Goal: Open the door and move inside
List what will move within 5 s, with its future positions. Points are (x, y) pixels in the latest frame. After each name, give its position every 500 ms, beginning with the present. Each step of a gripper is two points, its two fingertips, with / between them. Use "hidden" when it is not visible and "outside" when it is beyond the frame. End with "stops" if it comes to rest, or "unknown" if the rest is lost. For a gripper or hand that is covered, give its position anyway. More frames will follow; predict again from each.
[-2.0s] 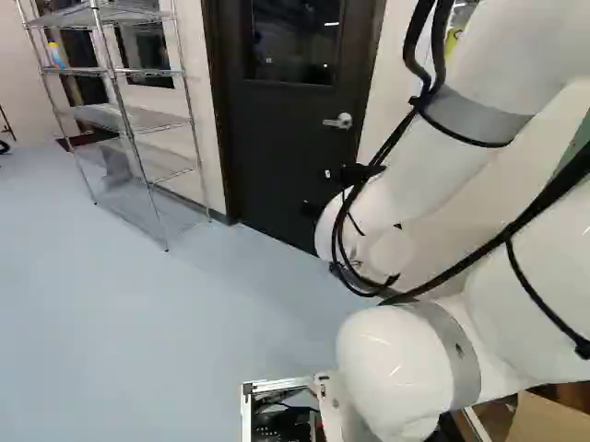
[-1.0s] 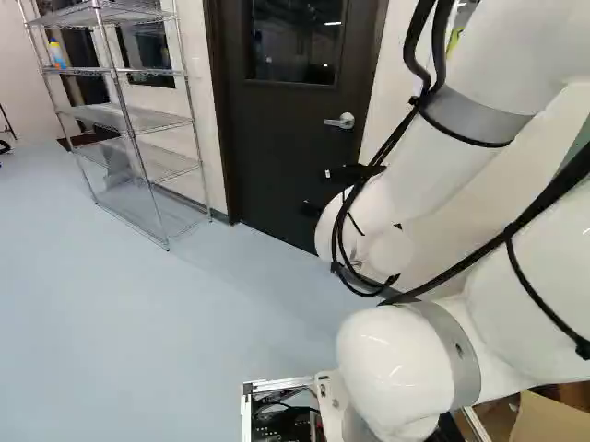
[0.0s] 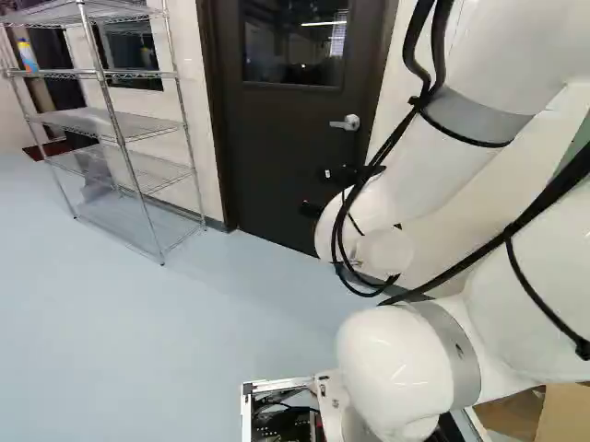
dark door with window and silver lever handle: (288, 121) (272, 124) (256, 126) (239, 131) (223, 139) (201, 148) (177, 158) (187, 161) stops
robot's right gripper: (305, 200)/(345, 198) (305, 200)/(345, 198) (305, 200)/(345, 198) (305, 200)/(345, 198) (305, 200)/(345, 198) (305, 200)/(345, 198) (305, 200)/(345, 198) (305, 200)/(345, 198) (305, 200)/(345, 198) (305, 195)/(344, 193) (304, 182)/(344, 181)

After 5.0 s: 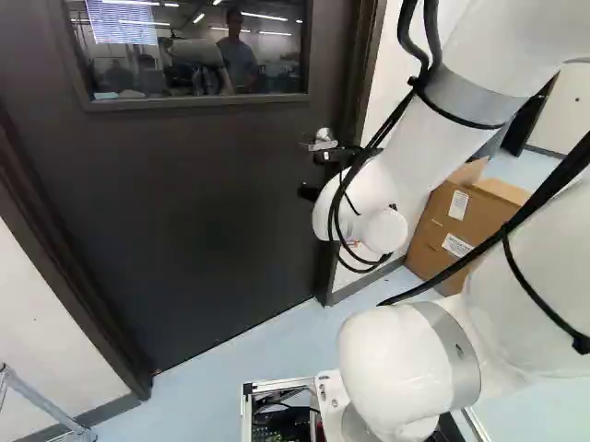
robot's right gripper: (304, 182)/(344, 181) (303, 169)/(342, 168) (298, 156)/(337, 154) (290, 146)/(329, 140) (290, 136)/(328, 128) (288, 132)/(325, 119) (285, 131)/(321, 118) (281, 132)/(316, 119) (275, 143)/(309, 130) (270, 153)/(303, 141) (271, 162)/(304, 150)

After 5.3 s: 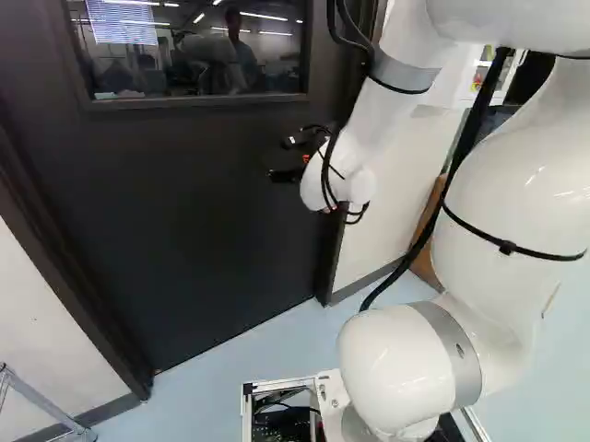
robot's right gripper: (271, 170)/(304, 158) (277, 184)/(310, 172) (277, 187)/(310, 175) (277, 186)/(310, 174) (277, 177)/(311, 165) (277, 167)/(311, 154) (277, 156)/(312, 144) (277, 145)/(313, 132) (277, 134)/(314, 120) (279, 123)/(317, 110) (281, 122)/(318, 110)

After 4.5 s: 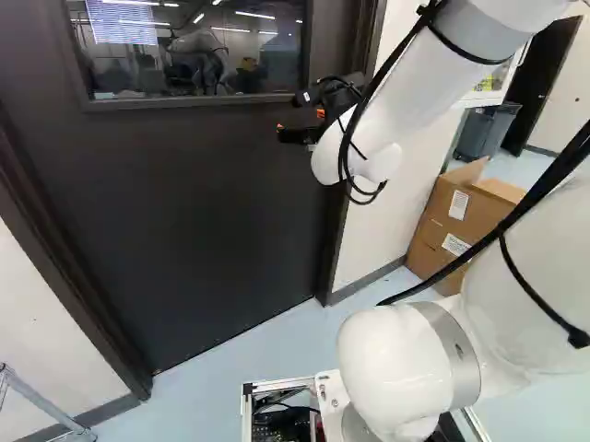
dark door with window and silver lever handle: (189, 161) (189, 161) (189, 161) (189, 161) (189, 161) (188, 161) (188, 160) (187, 160) (183, 158) (179, 155) (176, 154)
robot's right gripper: (279, 123)/(317, 110) (281, 122)/(318, 110) (281, 130)/(317, 117) (282, 141)/(318, 129) (283, 152)/(318, 140) (286, 161)/(319, 150) (290, 169)/(322, 159) (285, 169)/(316, 160) (277, 165)/(306, 156) (271, 161)/(298, 151) (266, 158)/(293, 149)

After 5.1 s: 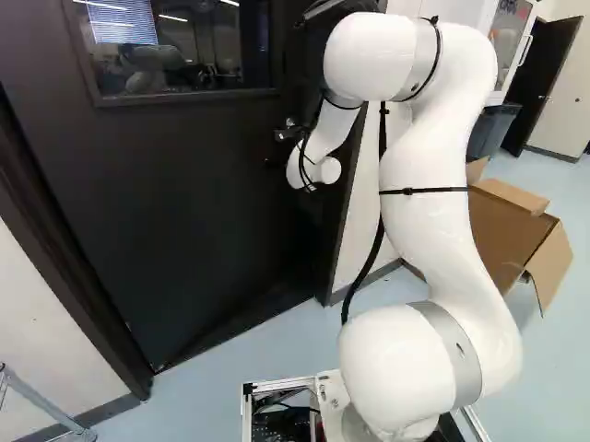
dark door with window and silver lever handle: (175, 154) (175, 154) (175, 154) (175, 154) (173, 153) (170, 152) (166, 150) stops
robot's right gripper: (266, 158)/(292, 149) (258, 162)/(285, 152) (246, 166)/(274, 154) (233, 169)/(262, 156) (220, 171)/(249, 157) (216, 168)/(244, 154) (215, 163)/(242, 150) (214, 161)/(241, 148) (214, 161)/(241, 148) (214, 163)/(241, 150) (218, 163)/(248, 153)

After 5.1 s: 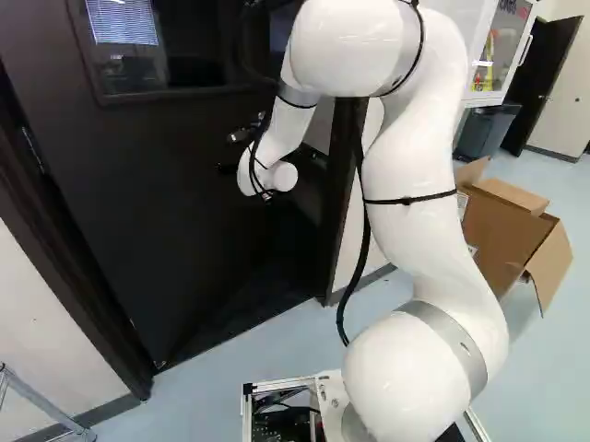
dark door with window and silver lever handle: (164, 149) (164, 149) (164, 149) (164, 149) (164, 149) (163, 150) (159, 152) (143, 161) (126, 173) (124, 182) (132, 186)
robot's right gripper: (219, 163)/(250, 154) (230, 165)/(263, 159) (243, 167)/(277, 163) (252, 172)/(287, 168) (257, 178)/(294, 173) stops

